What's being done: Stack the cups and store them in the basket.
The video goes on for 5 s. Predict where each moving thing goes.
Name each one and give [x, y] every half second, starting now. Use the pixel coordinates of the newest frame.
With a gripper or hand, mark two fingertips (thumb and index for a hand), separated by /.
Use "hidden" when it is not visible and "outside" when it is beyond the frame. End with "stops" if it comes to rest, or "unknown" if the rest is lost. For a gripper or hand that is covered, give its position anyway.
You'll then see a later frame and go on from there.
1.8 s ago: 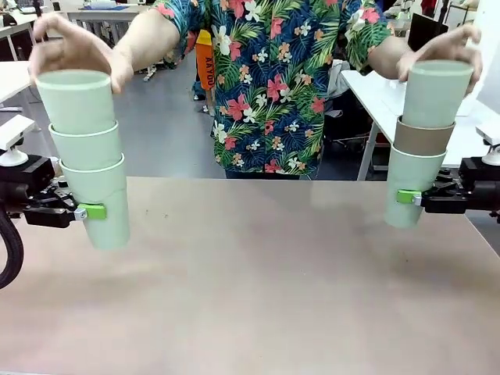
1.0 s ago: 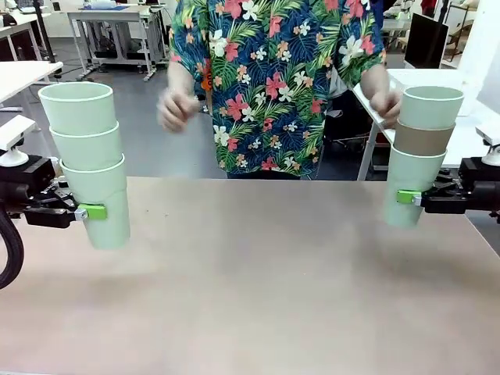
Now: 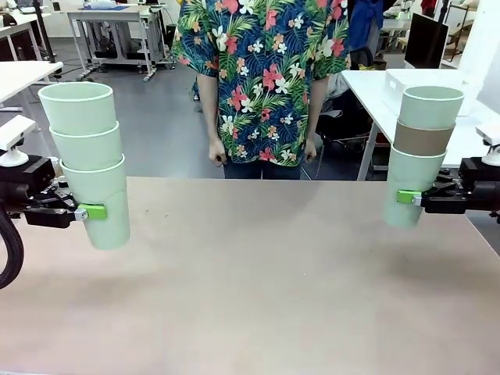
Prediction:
hand on the left: [223, 162]/[218, 165] [221, 162]/[216, 166] [223, 163]/[216, 166] [227, 165]/[220, 168] [240, 165]/[234, 170] [268, 163]/[262, 169] [307, 153]/[301, 157] [358, 126]/[355, 131] [417, 91]/[418, 96] [454, 72]/[461, 78] [460, 79]/[475, 85]
hand on the right: [305, 157]/[309, 161] [301, 151]/[303, 155] [303, 151]/[306, 155] [310, 161]/[315, 165] outside outside outside outside outside [369, 75]/[376, 83] [384, 68]/[386, 80]

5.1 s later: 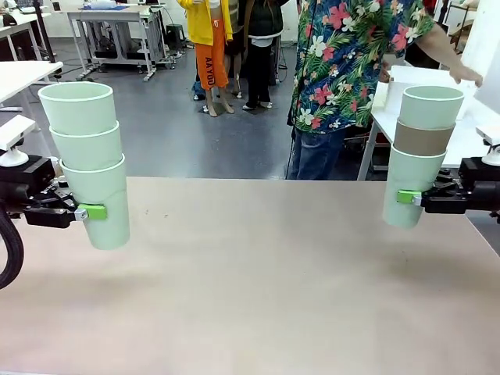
white plastic basket: [430, 92] [420, 80] [409, 69] [412, 68] [403, 80] [358, 100] [308, 118] [275, 135] [262, 169] [262, 199] [262, 208]
hand on the left: [461, 80]/[478, 86] [446, 69]/[454, 77] [431, 58]/[430, 68] [430, 56]/[430, 66] [401, 64]/[404, 76] [328, 81]/[331, 95] [249, 93]/[250, 109] [209, 105]/[204, 118] [185, 136]/[178, 148] [175, 164]/[167, 176] [172, 170]/[163, 182]
hand on the right: [387, 66]/[388, 79] [387, 54]/[392, 60] [387, 41]/[396, 41] [393, 40]/[405, 40] [401, 48]/[414, 49] [392, 67]/[403, 71] [362, 87]/[369, 92] [341, 111]/[350, 122] [341, 143]/[350, 154] [351, 166]/[359, 177] [354, 172]/[362, 186]

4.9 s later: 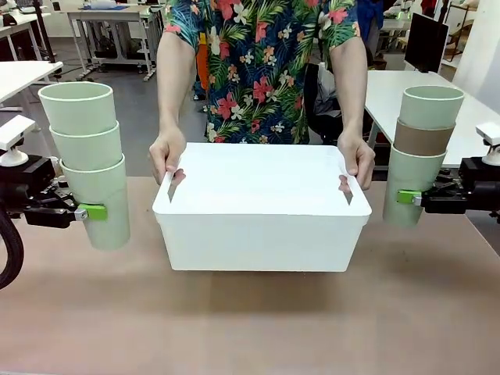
light green cup: [84, 134] [84, 134] [84, 134] [84, 134] [84, 134] [84, 132] [80, 98] [123, 58] [209, 74] [255, 120] [278, 152]
light green cup: [91, 168] [91, 168] [91, 168] [91, 168] [91, 168] [91, 166] [86, 136] [118, 98] [190, 107] [230, 142] [250, 167]
light green cup: [99, 202] [99, 202] [99, 202] [99, 202] [99, 202] [98, 200] [91, 173] [113, 137] [171, 140] [204, 163] [222, 181]
hand on the left: [171, 170]/[162, 182] [176, 170]/[167, 183] [177, 166]/[169, 179] [175, 171]/[167, 183] [169, 189]/[161, 197] [168, 195]/[162, 203] [168, 196]/[162, 204] [166, 196]/[160, 203] stops
hand on the right: [353, 172]/[362, 186] [355, 172]/[364, 186] [359, 171]/[368, 185] [357, 168]/[367, 183] [353, 156]/[363, 170] [352, 155]/[362, 170] [350, 155]/[359, 171] [348, 156]/[357, 171] stops
robot's left gripper: [107, 212]/[125, 187] [107, 212]/[125, 187] [107, 212]/[125, 187] [107, 212]/[125, 187] [107, 212]/[125, 187] [107, 212]/[125, 187] [96, 182]/[113, 162] [116, 133]/[131, 116] [191, 162]/[199, 143] [224, 191]/[228, 171] [232, 201]/[234, 181]

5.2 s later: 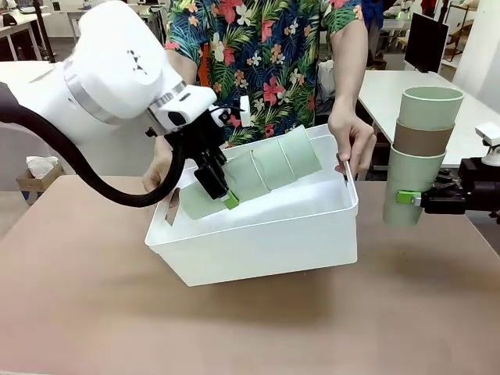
light green cup: [280, 162] [285, 185] [290, 198] [285, 218] [276, 240] [274, 236] [270, 228] [275, 225] [273, 224] [269, 224] [283, 230]
light green cup: [252, 174] [259, 194] [265, 206] [259, 224] [250, 246] [248, 240] [245, 230] [249, 227] [247, 225] [243, 222] [257, 227]
light green cup: [225, 186] [233, 203] [240, 213] [234, 231] [225, 251] [223, 244] [219, 232] [223, 229] [221, 225] [217, 221] [231, 223]
white plastic basket: [259, 207] [258, 206] [260, 205] [265, 207] [269, 212] [264, 209] [255, 202] [259, 200] [254, 196] [247, 193] [247, 192]
hand on the left: [162, 195]/[155, 201] [163, 196]/[157, 202] [165, 195]/[159, 201] [171, 197]/[164, 204] [176, 201]/[169, 209] [169, 188]/[162, 198] [158, 164]/[149, 175] [160, 163]/[151, 175] [159, 153]/[151, 167] [158, 141]/[149, 157] [162, 134]/[153, 151]
hand on the right: [345, 158]/[354, 173] [343, 157]/[353, 171] [345, 155]/[354, 170] [349, 162]/[357, 178] [353, 172]/[360, 189] [354, 173]/[362, 188] [355, 173]/[363, 185] [358, 166]/[367, 179] [354, 173]/[362, 185] [349, 183]/[356, 194] [348, 189]/[354, 200]
robot's left gripper: [235, 206]/[236, 186] [246, 225]/[245, 204] [251, 232]/[248, 210] [256, 232]/[252, 206] [241, 206]/[239, 182] [179, 146]/[188, 126] [76, 141]/[99, 118] [60, 152]/[85, 127] stops

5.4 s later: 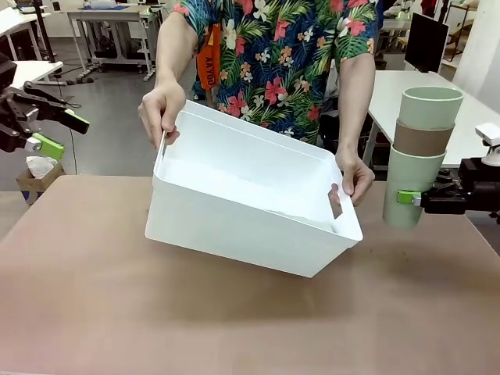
light green cup: [246, 225] [246, 226] [245, 228] [245, 232] [247, 235] [248, 234] [249, 232] [247, 231] [244, 233] [244, 231] [247, 229]
light green cup: [426, 131] [430, 86] [376, 62] [318, 67] [273, 109] [257, 132] [252, 156] [251, 171] [248, 177] [248, 173] [251, 163]
brown cup: [418, 159] [424, 118] [379, 95] [329, 97] [291, 130] [277, 152] [274, 172] [273, 184] [270, 190] [271, 187] [274, 178]
light green cup: [411, 186] [418, 149] [381, 126] [340, 126] [309, 152] [297, 170] [296, 188] [296, 198] [293, 203] [294, 200] [297, 193]
white plastic basket: [249, 192] [248, 192] [246, 196] [246, 200] stops
hand on the left: [167, 129]/[158, 147] [167, 127]/[157, 145] [165, 130]/[156, 148] [165, 135]/[156, 153] [166, 141]/[158, 159] [166, 141]/[157, 159] [168, 139]/[159, 157] [170, 140]/[161, 159] [168, 145]/[159, 163] [165, 142]/[155, 159] [165, 141]/[155, 158]
hand on the right: [348, 192]/[352, 203] [348, 193]/[352, 204] [347, 197]/[351, 208] [347, 201]/[351, 212] [349, 204]/[354, 215] [350, 202]/[355, 214] [352, 199]/[357, 211] [350, 200]/[355, 212] [346, 203]/[351, 214] [346, 199]/[351, 211] [349, 196]/[354, 208]
robot's right gripper: [391, 181]/[394, 195] [400, 143]/[400, 158] [370, 110]/[363, 127] [327, 122]/[316, 143] [303, 146]/[291, 170] [292, 166]/[280, 193] [289, 185]/[279, 211] [286, 196]/[276, 222] [284, 197]/[274, 223] [286, 192]/[276, 218] [289, 183]/[278, 210]

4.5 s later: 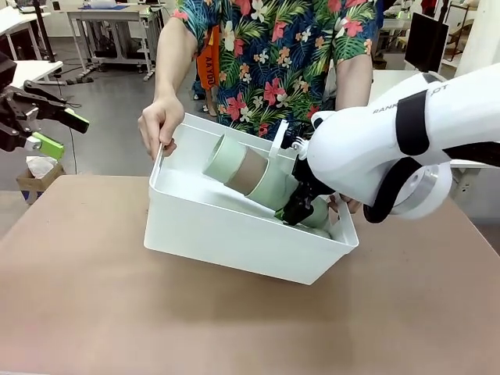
light green cup: [295, 242] [299, 240] [302, 243] [301, 245] [301, 246] [302, 247] [306, 249] [308, 252] stops
light green cup: [270, 237] [273, 235] [276, 237] [275, 239] [275, 240] [276, 242] [280, 244] [282, 247] stops
light green cup: [244, 231] [247, 229] [250, 232] [249, 234] [249, 235] [250, 237] [254, 240] [256, 243] stops
light green cup: [248, 173] [251, 163] [253, 169] [252, 177] [249, 175] [249, 178] [248, 184] [248, 191] [249, 202] [250, 206] [249, 211]
brown cup: [271, 187] [274, 178] [277, 183] [276, 189] [272, 187] [272, 190] [270, 195] [271, 201] [272, 208] [273, 212] [273, 216]
light green cup: [294, 200] [297, 193] [300, 197] [300, 202] [296, 200] [294, 203] [294, 207] [293, 210] [295, 214] [297, 218] [297, 221]
white plastic basket: [247, 201] [247, 200] [251, 202] [250, 203] [248, 205] [249, 207] [252, 208] [255, 211] stops
hand on the left: [165, 142]/[155, 159] [165, 141]/[155, 158] [169, 143]/[160, 160] [167, 145]/[159, 161] [166, 147]/[156, 163] [167, 149]/[157, 164] [168, 151]/[159, 166] [169, 155]/[161, 171] [172, 162]/[165, 180] stops
hand on the right: [346, 199]/[351, 211] [349, 196]/[354, 208] [352, 199]/[358, 211] [351, 202]/[357, 214] [350, 203]/[355, 215] [351, 204]/[356, 216] [354, 206]/[360, 218] [356, 208]/[362, 219] stops
robot's right gripper: [286, 192]/[276, 218] [289, 183]/[278, 210] [293, 191]/[283, 220] [290, 193]/[280, 222] [288, 191]/[278, 218] [287, 193]/[277, 220] [286, 198]/[277, 225] [287, 199]/[278, 228] [291, 194]/[282, 224] [310, 161]/[300, 192] [362, 129]/[354, 156]

